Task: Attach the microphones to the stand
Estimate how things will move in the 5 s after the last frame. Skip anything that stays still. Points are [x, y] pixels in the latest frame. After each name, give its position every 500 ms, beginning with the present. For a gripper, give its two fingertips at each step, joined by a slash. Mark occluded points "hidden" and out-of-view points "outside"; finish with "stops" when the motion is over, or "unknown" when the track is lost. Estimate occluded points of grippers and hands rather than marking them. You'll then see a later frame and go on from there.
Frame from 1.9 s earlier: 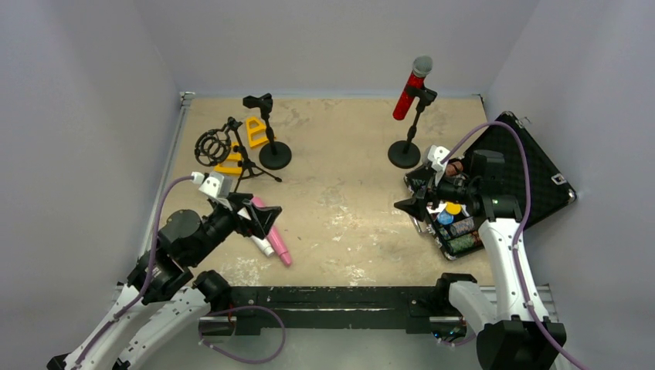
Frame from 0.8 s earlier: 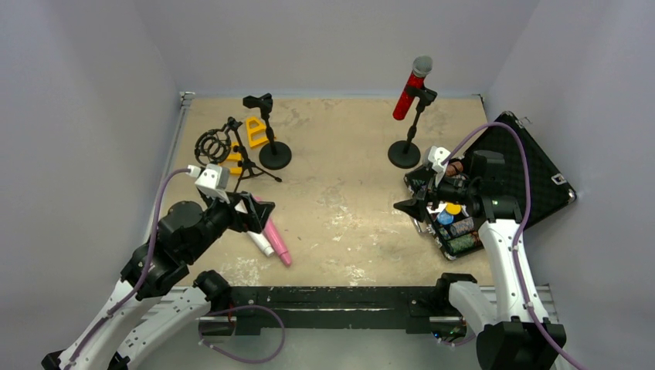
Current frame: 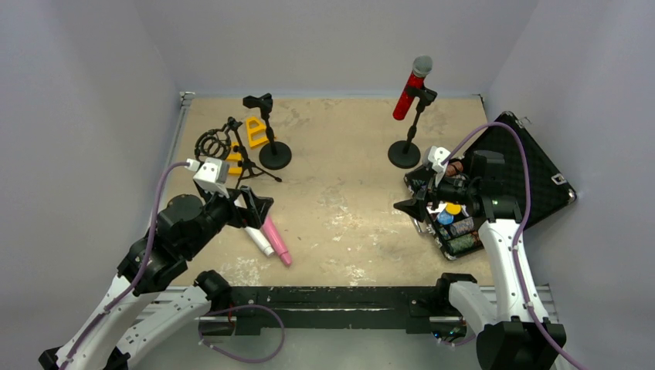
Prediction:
robot's left gripper: [241, 190]/[272, 198] [237, 190]/[268, 197] [236, 190]/[267, 197] [231, 192]/[263, 198] [227, 193]/[260, 198] [223, 193]/[257, 198] [217, 195]/[253, 198] [221, 181]/[256, 181] [202, 144]/[235, 138] [203, 117]/[236, 119] [224, 131]/[251, 138]

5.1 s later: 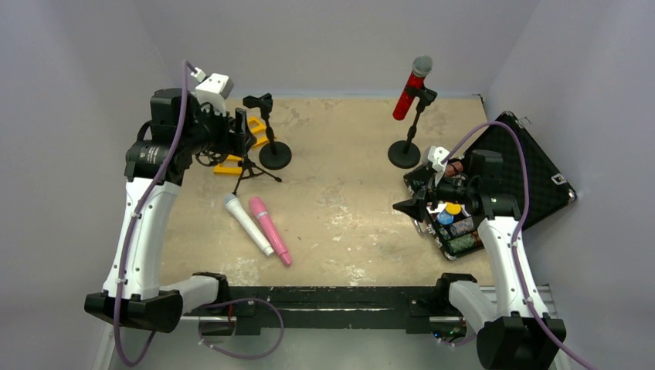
black round-base microphone stand: [271, 136] [271, 136] [271, 136] [276, 140] [303, 161] [327, 181] [340, 195] stops
robot's left gripper: [229, 131]/[256, 139] [243, 95]/[263, 111] [245, 96]/[258, 108] [251, 100]/[259, 108] [271, 103]/[272, 104] [315, 151]/[317, 153] [336, 168]/[338, 171] [328, 162]/[338, 179] [303, 155]/[323, 183] [274, 173]/[299, 197] [261, 191]/[288, 209]

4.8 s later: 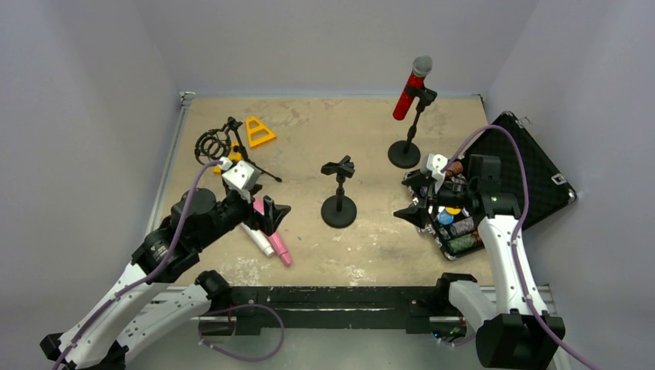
robot's left gripper: [263, 186]/[290, 206] [258, 195]/[286, 210] [256, 204]/[285, 215] [254, 209]/[283, 217] [254, 210]/[283, 217] [253, 213]/[282, 219] [253, 215]/[283, 219] [250, 219]/[280, 221] [248, 221]/[278, 222] [245, 221]/[272, 220] [246, 226]/[270, 222]

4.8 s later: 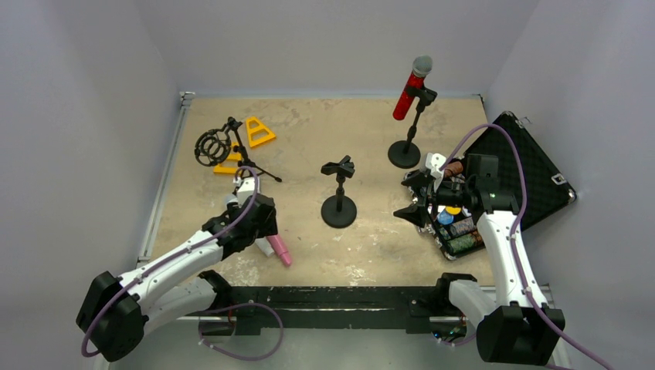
white microphone: [248, 224] [248, 224] [248, 224] [248, 224] [246, 223] [241, 221] [257, 208] [289, 199] [312, 189] [321, 178] [319, 176]
robot's left gripper: [247, 225]/[270, 222] [246, 226]/[270, 220] [241, 237]/[262, 228] [241, 244]/[261, 234] [248, 243]/[257, 238] [244, 238]/[252, 233] [256, 229]/[264, 228] [285, 219]/[291, 225] [304, 208]/[309, 216] [315, 197]/[318, 206] [314, 199]/[317, 208]
robot's right gripper: [394, 212]/[402, 183] [394, 213]/[402, 184] [394, 213]/[402, 184] [394, 213]/[402, 184] [394, 213]/[402, 184] [394, 214]/[402, 185] [394, 215]/[401, 186] [394, 216]/[401, 186] [399, 206]/[403, 172] [393, 204]/[392, 167] [384, 215]/[376, 179]

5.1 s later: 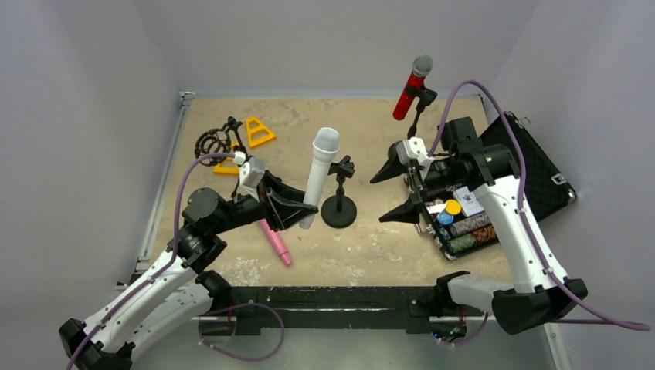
white microphone: [318, 175] [329, 157] [347, 149] [361, 148] [363, 150] [362, 161] [358, 169] [341, 176] [303, 200] [281, 220] [281, 221]
robot's left gripper: [314, 197]/[317, 206] [326, 186]/[328, 194] [346, 166]/[349, 174] [362, 174]/[364, 182] [357, 171]/[362, 187] [338, 157]/[347, 180] [362, 157]/[368, 170] [359, 163]/[363, 174] [299, 193]/[303, 207] [286, 211]/[291, 223] [286, 212]/[292, 224]
robot's right gripper: [380, 218]/[372, 182] [369, 209]/[361, 173] [359, 187]/[354, 157] [356, 177]/[349, 159] [354, 174]/[351, 166] [353, 190]/[350, 179] [351, 194]/[348, 184] [353, 203]/[347, 178] [368, 194]/[364, 159] [366, 192]/[359, 158] [366, 191]/[359, 156]

